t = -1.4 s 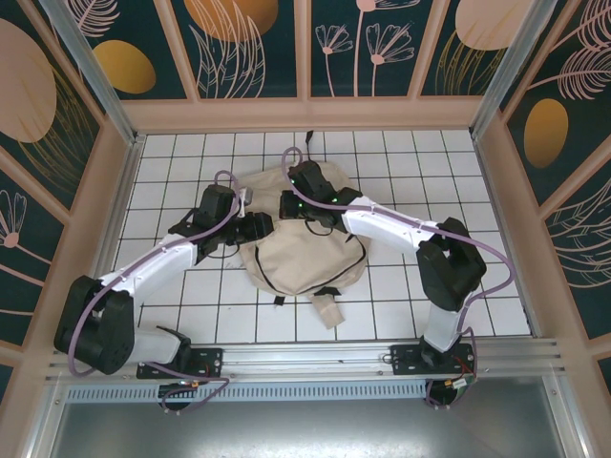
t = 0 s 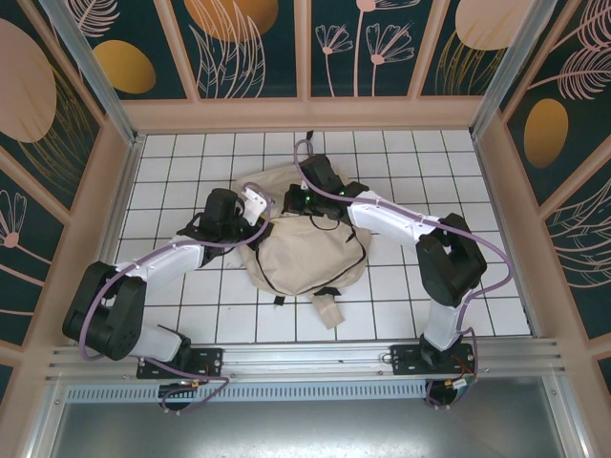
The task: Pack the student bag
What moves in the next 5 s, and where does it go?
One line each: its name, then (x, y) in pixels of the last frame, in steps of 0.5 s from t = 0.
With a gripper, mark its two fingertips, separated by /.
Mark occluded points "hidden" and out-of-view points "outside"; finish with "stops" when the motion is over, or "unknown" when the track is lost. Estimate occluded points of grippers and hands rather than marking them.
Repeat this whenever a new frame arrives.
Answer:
beige backpack: (304, 230) (304, 230) (304, 230) (299, 228) (299, 220) (302, 215) stops
robot's left gripper: (273, 224)/(273, 224) (271, 225)/(271, 225) (269, 223)/(269, 223) (260, 216)/(260, 216) (261, 209)/(261, 209) (257, 189)/(271, 193) (181, 165)/(218, 158) (133, 233)/(166, 216) (152, 212)/(187, 202) (162, 209)/(197, 204) (165, 208)/(199, 204)
robot's right gripper: (288, 202)/(288, 202) (314, 201)/(314, 201) (341, 196)/(341, 196) (351, 201)/(351, 201) (352, 198)/(352, 198) (354, 190)/(362, 194) (384, 149)/(416, 163) (447, 196)/(478, 217) (428, 203)/(461, 215) (411, 206)/(444, 211) (417, 204)/(450, 211)

